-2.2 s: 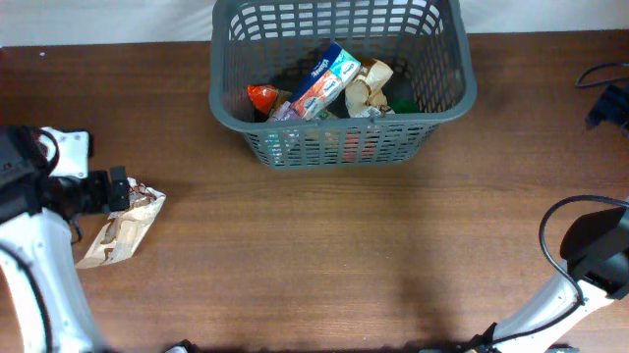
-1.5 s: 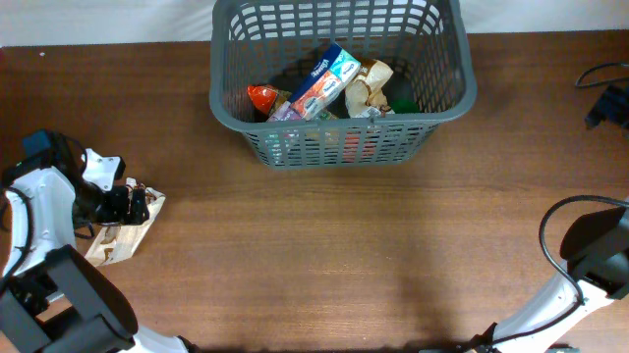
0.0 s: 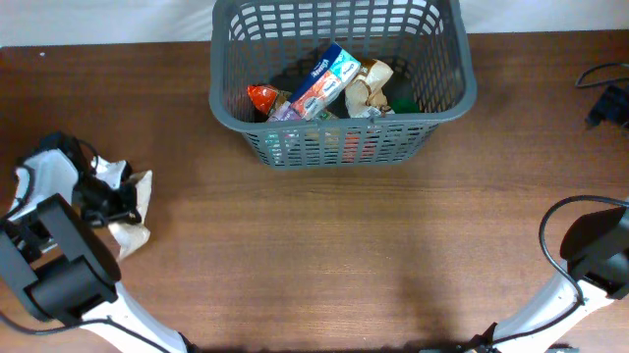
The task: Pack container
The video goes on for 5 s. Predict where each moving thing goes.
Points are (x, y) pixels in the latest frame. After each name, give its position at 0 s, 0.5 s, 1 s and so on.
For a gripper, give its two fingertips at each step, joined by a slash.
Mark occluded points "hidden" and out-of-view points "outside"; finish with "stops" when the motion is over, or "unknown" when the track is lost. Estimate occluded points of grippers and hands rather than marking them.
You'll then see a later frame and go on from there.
beige paper snack bag: (129, 213) (131, 91) (232, 24) (314, 41) (314, 71) stops
robot's left gripper: (138, 220)/(139, 220) (97, 56)/(97, 56) outside (329, 37)/(329, 37) (310, 45)/(331, 72) (281, 37)/(315, 78) (122, 43)/(207, 90) (89, 152)/(177, 178) (128, 228)/(200, 238) (181, 267)/(231, 253) (171, 240)/(226, 234)

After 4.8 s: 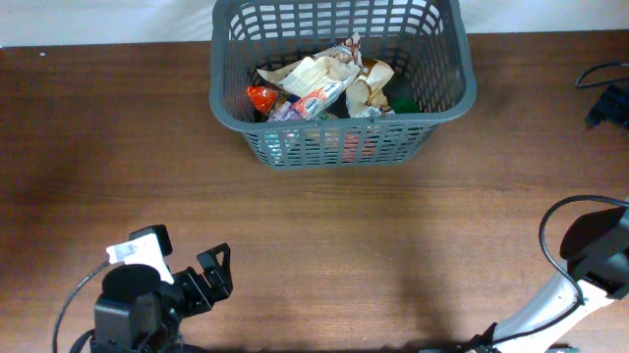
robot's left gripper: (176, 265)/(225, 248) (189, 219)/(242, 222) (196, 210)/(247, 218) (183, 207)/(237, 217) (181, 215)/(234, 222) (175, 216)/(228, 221) (160, 219)/(214, 218) stops
robot's right gripper: (594, 128)/outside (594, 128)/outside (594, 128)/outside (594, 128)/outside (594, 128)/outside (594, 128)/outside (594, 128)/outside (594, 128)/outside (594, 128)/outside (593, 127)/outside (618, 80)/outside

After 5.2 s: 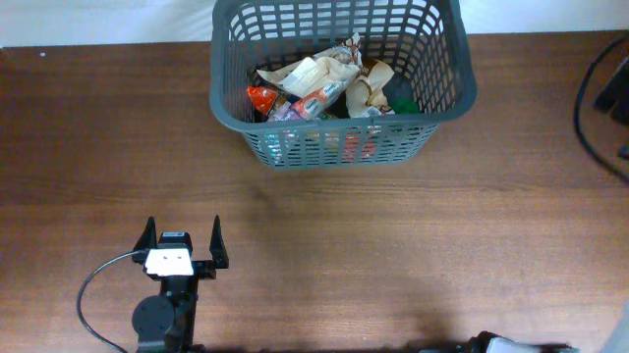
robot's right gripper: (617, 81)/outside (577, 134)/outside (528, 171)/(599, 179) (511, 194)/(579, 196) (502, 205)/(570, 202) (485, 202)/(549, 195) (458, 204)/(516, 193) (455, 203)/(511, 193) (457, 201)/(512, 194) (456, 202)/(511, 197) (448, 212)/(498, 210)

